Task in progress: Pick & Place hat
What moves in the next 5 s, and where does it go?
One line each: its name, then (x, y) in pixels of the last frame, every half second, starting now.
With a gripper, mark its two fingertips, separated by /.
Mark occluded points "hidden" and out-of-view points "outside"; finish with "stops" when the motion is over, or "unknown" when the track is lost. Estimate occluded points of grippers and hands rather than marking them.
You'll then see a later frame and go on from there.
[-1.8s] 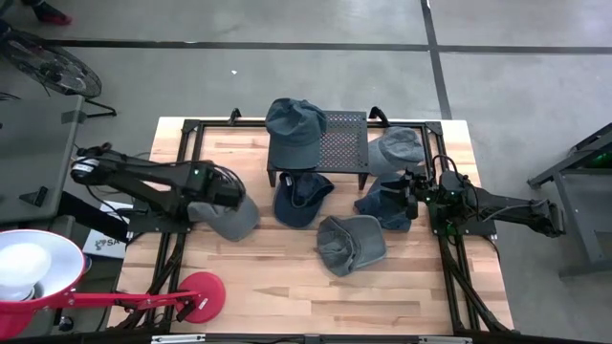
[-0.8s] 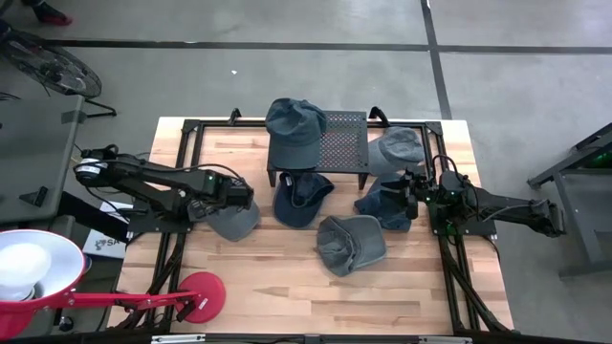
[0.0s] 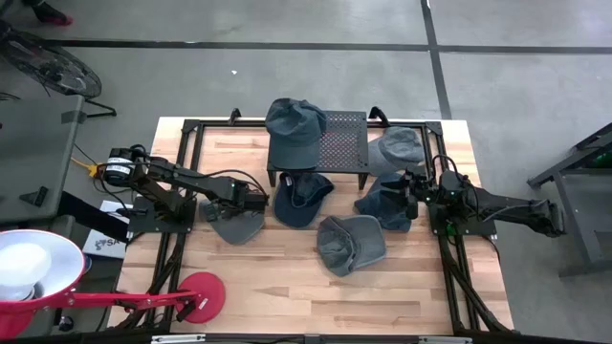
light gray cap: (231, 217) (233, 222) (248, 222) (267, 222) (287, 216) (298, 188) (293, 154) (286, 140) (284, 138) stops
robot's left gripper: (231, 213)/(236, 211) (231, 215)/(231, 215) (243, 217)/(243, 217) (257, 227)/(257, 227) (289, 219)/(289, 219) (301, 192)/(301, 192) (295, 159)/(295, 160) (293, 150)/(293, 151) stops
robot's right gripper: (380, 191)/(380, 185) (380, 191)/(380, 185) (380, 191)/(380, 184) (388, 187)/(384, 183) (407, 176)/(400, 170) (389, 165)/(385, 160) (359, 144)/(357, 137) (326, 129)/(327, 121) (313, 134)/(314, 126) (315, 135)/(315, 127) (314, 130)/(315, 121)

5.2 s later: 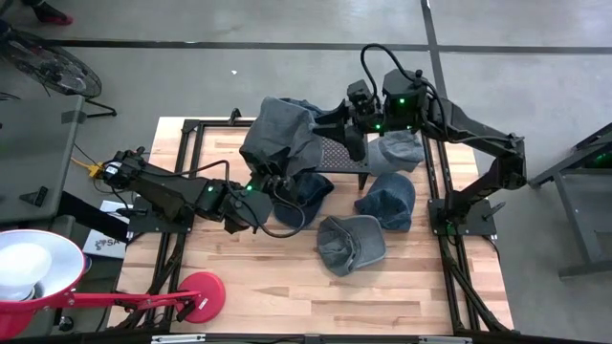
light gray cap: (282, 137) (282, 137) (282, 137) (308, 140) (332, 145) (337, 171) (334, 188) (342, 202) (353, 216) (360, 226) (352, 220)
robot's left gripper: (290, 148)/(290, 149) (290, 148)/(290, 149) (290, 148)/(290, 149) (288, 145)/(292, 152) (267, 130)/(277, 142) (277, 140)/(285, 156) (300, 163)/(303, 179) (302, 175)/(303, 190) (318, 201)/(315, 215) (333, 232)/(328, 243) (335, 239)/(334, 242)
robot's right gripper: (314, 131)/(315, 122) (307, 132)/(308, 123) (307, 128)/(307, 127) (309, 124)/(309, 123) (325, 129)/(325, 128) (335, 162)/(334, 161) (337, 178)/(336, 176) (356, 185)/(354, 184) (379, 207)/(377, 206) (382, 214)/(380, 213) (377, 210)/(375, 209)

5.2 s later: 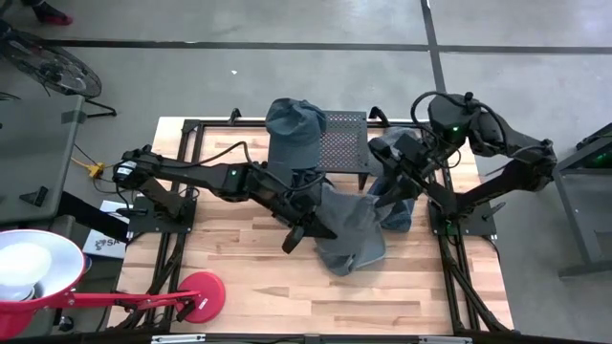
light gray cap: (349, 218) (350, 206) (354, 203) (352, 204) (346, 201) (344, 201) (350, 182) (357, 158) (346, 151) (343, 144) (348, 143)
robot's left gripper: (336, 236)/(336, 237) (335, 228)/(335, 229) (335, 227)/(335, 228) (334, 226)/(334, 226) (330, 221)/(330, 222) (330, 219)/(331, 220) (321, 194)/(324, 208) (289, 158)/(295, 174) (263, 142)/(269, 160) (264, 151)/(267, 169) (263, 148)/(266, 167)
robot's right gripper: (377, 205)/(373, 202) (387, 189)/(385, 185) (380, 179)/(378, 173) (378, 191)/(373, 176) (375, 190)/(372, 179) (376, 182)/(375, 181) (371, 172)/(371, 171) (367, 148)/(367, 146) (350, 139)/(350, 137) (349, 124)/(349, 123) (350, 127)/(349, 126)

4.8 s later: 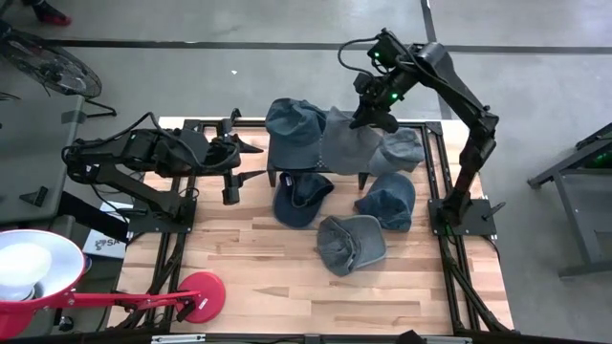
light gray cap: (349, 143) (347, 142) (348, 134) (345, 129) (344, 130) stops
robot's left gripper: (264, 152)/(266, 171) (259, 133)/(266, 151) (251, 120)/(261, 137) stops
robot's right gripper: (350, 128)/(349, 127) (350, 118)/(350, 117) (347, 102)/(346, 101) (342, 108)/(341, 107) (346, 106)/(346, 105) (346, 121)/(345, 119) (344, 118)/(344, 116) (340, 111)/(339, 109) (337, 108)/(337, 107) (342, 110)/(342, 109) (346, 111)/(346, 110)

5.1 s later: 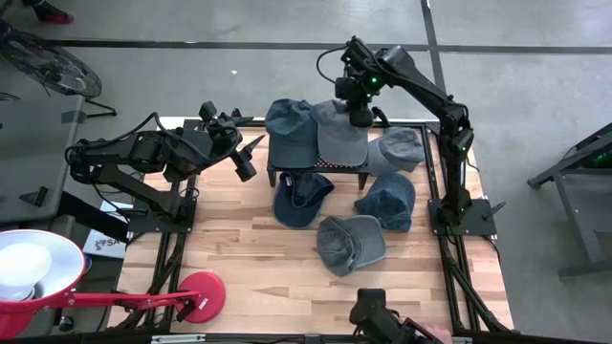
navy blue cap: (300, 198) (300, 198) (300, 198) (300, 198) (300, 198) (300, 198) (300, 198) (300, 198) (300, 198) (307, 213) (313, 227)
dark gray cap: (350, 245) (350, 245) (350, 245) (350, 245) (350, 245) (350, 245) (350, 245) (350, 245) (350, 245) (357, 253) (363, 261)
robot's left gripper: (254, 119)/(264, 135) (255, 119)/(265, 136) (258, 126)/(267, 142) (260, 161)/(268, 174) (257, 199)/(267, 207) (260, 204)/(269, 208) (267, 205)/(276, 209) (267, 206)/(277, 209) (272, 208)/(281, 211) (276, 211)/(277, 211) (283, 230)/(283, 230)
robot's right gripper: (346, 112)/(345, 110) (343, 106)/(344, 96) (351, 101)/(356, 88) (363, 102)/(368, 91) (364, 120)/(370, 109) (363, 129)/(367, 117) (364, 131)/(368, 119) (375, 129)/(379, 116) (383, 125)/(387, 112) (383, 125)/(387, 112) (381, 142)/(382, 128)

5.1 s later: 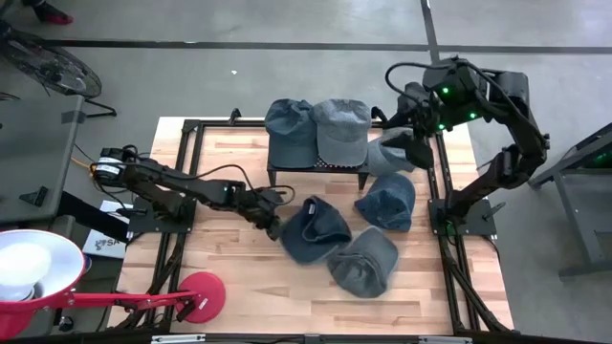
navy blue cap: (315, 230) (324, 243) (333, 223) (325, 183) (321, 172) (321, 175) (324, 176) (325, 176) (362, 184) (344, 173) (348, 196)
robot's left gripper: (284, 230)/(284, 231) (290, 231)/(290, 231) (292, 204)/(291, 204) (286, 167)/(285, 167) (283, 166)/(283, 166) (286, 168)/(286, 168) (289, 168)/(289, 169) (290, 167)/(289, 168) (301, 151)/(298, 157) (311, 135)/(308, 148) (322, 140)/(322, 157)
robot's right gripper: (381, 147)/(381, 132) (386, 181)/(379, 164) (387, 192)/(380, 178) (376, 170)/(373, 159) (368, 153)/(367, 142) (363, 163)/(361, 152) (363, 167)/(360, 156) (361, 166)/(359, 160) (361, 163)/(361, 163) (368, 152)/(368, 152) (369, 173)/(369, 173)

